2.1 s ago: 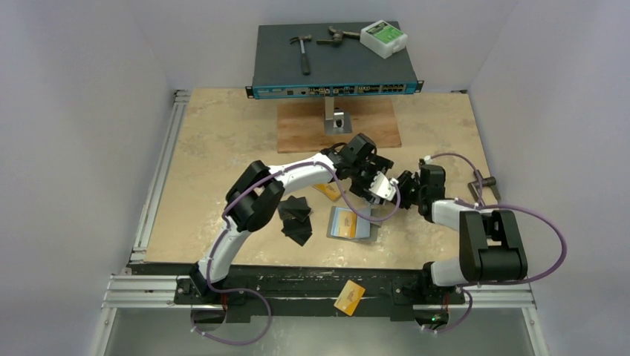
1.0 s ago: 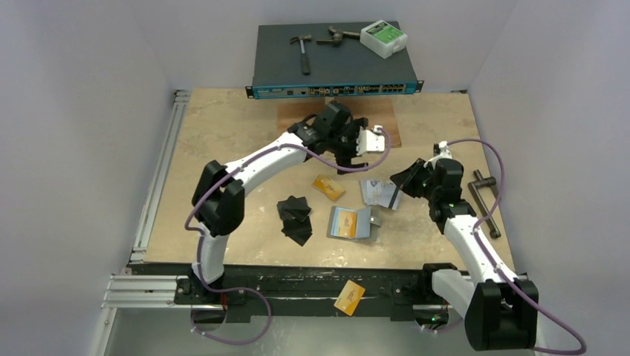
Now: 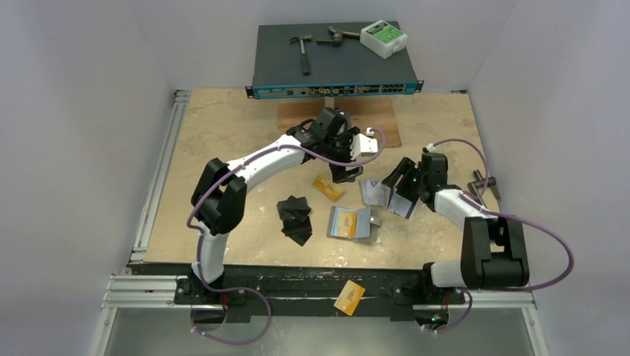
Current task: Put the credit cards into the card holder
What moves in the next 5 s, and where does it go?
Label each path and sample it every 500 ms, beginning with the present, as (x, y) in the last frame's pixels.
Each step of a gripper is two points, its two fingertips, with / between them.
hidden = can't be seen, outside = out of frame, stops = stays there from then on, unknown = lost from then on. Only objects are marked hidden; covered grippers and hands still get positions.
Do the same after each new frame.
silver credit card: (372, 192) (372, 192) (372, 192) (372, 190) (372, 184) (372, 177) stops
robot's left gripper: (353, 155)/(355, 180) (354, 156)/(355, 181) (352, 155)/(354, 180) (353, 157)/(354, 182) (360, 159)/(364, 179) (354, 165)/(362, 173) (360, 171)/(364, 173) (361, 171)/(363, 173) (361, 172)/(362, 173) stops
robot's right gripper: (384, 181)/(396, 190) (370, 179)/(384, 186) (374, 188)/(380, 191) (377, 183)/(379, 184) (379, 179)/(380, 179) (382, 174)/(382, 174) (378, 172)/(378, 172) stops

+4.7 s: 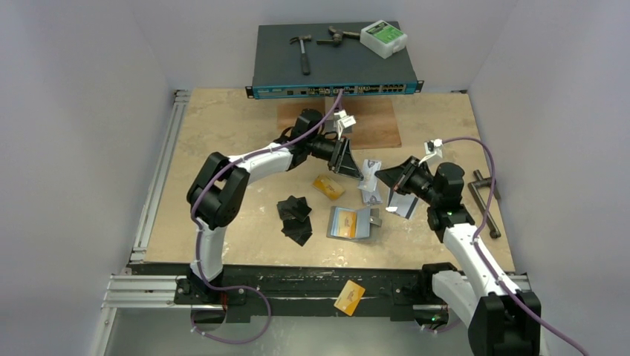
silver credit card: (369, 175) (367, 174) (359, 188) (344, 213) (328, 251) stops
silver card with black stripe: hidden hidden (365, 183) (364, 185) (369, 188) (375, 190) (373, 184) (372, 180) (372, 184) (362, 191) (343, 198)
silver credit card: hidden hidden (369, 177) (371, 177) (377, 179) (383, 180) (382, 174) (383, 169) (389, 171) (402, 168) (394, 177)
robot's left gripper: (361, 175)/(364, 177) (361, 176)/(362, 177) (361, 174)/(361, 175) (362, 172)/(362, 172) (372, 167)/(372, 167) (368, 172)/(371, 175) (366, 181)/(369, 184) (368, 179)/(368, 179) (364, 182)/(364, 182) (367, 177)/(368, 177) (362, 183)/(371, 190)
robot's right gripper: (376, 172)/(377, 172) (375, 173)/(376, 173) (370, 177)/(373, 179) (369, 177)/(370, 178) (381, 177)/(381, 177) (385, 181)/(386, 181) (382, 171)/(383, 172) (385, 169)/(385, 169) (393, 169)/(393, 169) (406, 167)/(407, 167) (402, 174)/(402, 174)

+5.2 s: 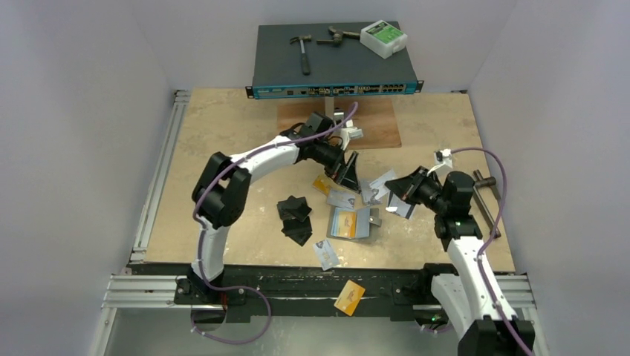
silver credit card: (384, 184) (344, 194) (325, 197) (320, 196) (323, 191) (326, 184) (329, 183) (336, 200) (343, 217) (360, 220) (367, 222)
robot's left gripper: (351, 182)/(361, 190) (320, 175)/(321, 198) (301, 194)/(300, 222) (313, 199)/(312, 206) (315, 200)/(315, 201) (320, 189)/(320, 190) (321, 188)/(321, 188) (321, 181)/(323, 192) (303, 182)/(313, 196) (321, 209)/(333, 216) (329, 217)/(338, 221)
robot's right gripper: (387, 182)/(387, 182) (344, 197)/(344, 197) (330, 193)/(330, 193) (323, 195)/(323, 195) (323, 191)/(323, 188) (332, 192)/(332, 187) (333, 180)/(333, 180) (330, 178)/(330, 177) (342, 202)/(343, 202) (369, 211)/(370, 212) (378, 216)/(379, 217)

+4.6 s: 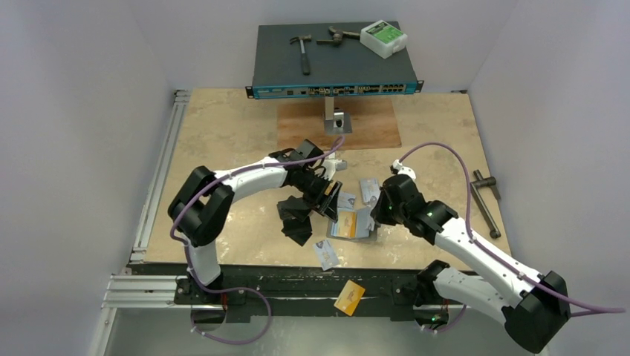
robot's left gripper: (326, 214)/(337, 220) (329, 219)/(338, 222) (325, 225)/(336, 228) (335, 226)/(338, 227) (338, 227)/(338, 227) (335, 219)/(336, 219) (332, 222)/(333, 222) stops
robot's right gripper: (372, 212)/(373, 213) (380, 216)/(381, 216) (378, 218)/(379, 218) (373, 223)/(374, 223) (370, 225)/(371, 225) (363, 202)/(364, 202) (339, 201)/(340, 201) stops

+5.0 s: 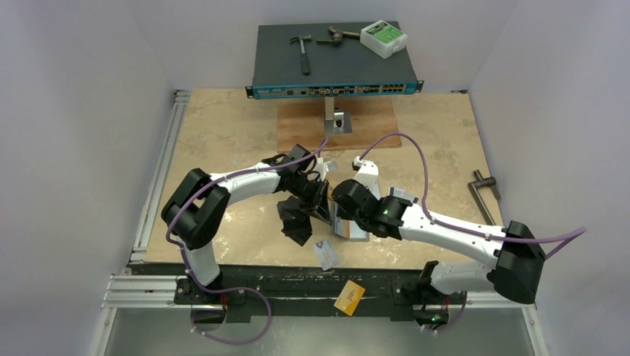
robot's left gripper: (331, 221)/(331, 221) (331, 221)/(331, 221) (331, 221)/(331, 221) (331, 220)/(332, 220) (327, 220)/(328, 220) (318, 219)/(323, 220) (322, 219)/(323, 219) stops
robot's right gripper: (340, 203)/(341, 203) (340, 204)/(341, 204) (343, 209)/(344, 210) (366, 218)/(367, 218) (360, 213)/(361, 213) (348, 215)/(349, 215) (339, 202)/(340, 202) (333, 209)/(334, 209) (336, 231)/(337, 230) (341, 245)/(342, 244) (343, 240)/(343, 240)

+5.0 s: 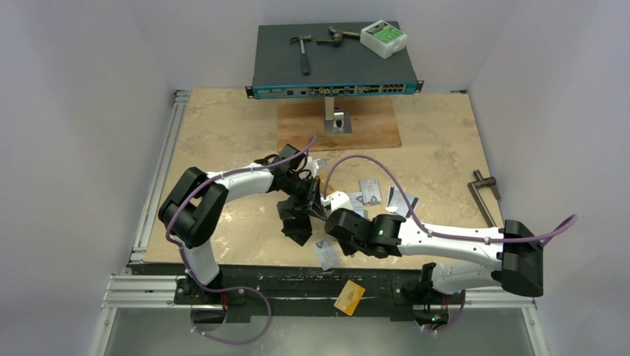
grey card holder with blue sleeves: hidden hidden hidden hidden (347, 220) (346, 221) (344, 222) (344, 221) (345, 221) (351, 212) (356, 201)
silver credit card: hidden hidden hidden hidden hidden hidden hidden (351, 222) (356, 221) (363, 208) (370, 193)
robot's left gripper: (326, 218)/(326, 217) (326, 217)/(326, 217) (326, 217)/(326, 217) (326, 217)/(327, 216) (326, 217)/(327, 217) (320, 218)/(325, 217) (319, 216)/(326, 214) (328, 224)/(330, 223) (331, 224)/(332, 224) (340, 214)/(340, 214) (340, 206)/(340, 207)
robot's right gripper: (343, 240)/(343, 240) (339, 241)/(340, 240) (339, 240)/(340, 240) (342, 237)/(343, 237) (350, 235)/(351, 234) (344, 223)/(345, 222) (336, 223)/(337, 223) (346, 222)/(347, 222) (358, 218)/(358, 218) (364, 200)/(364, 200) (371, 191)/(371, 191)

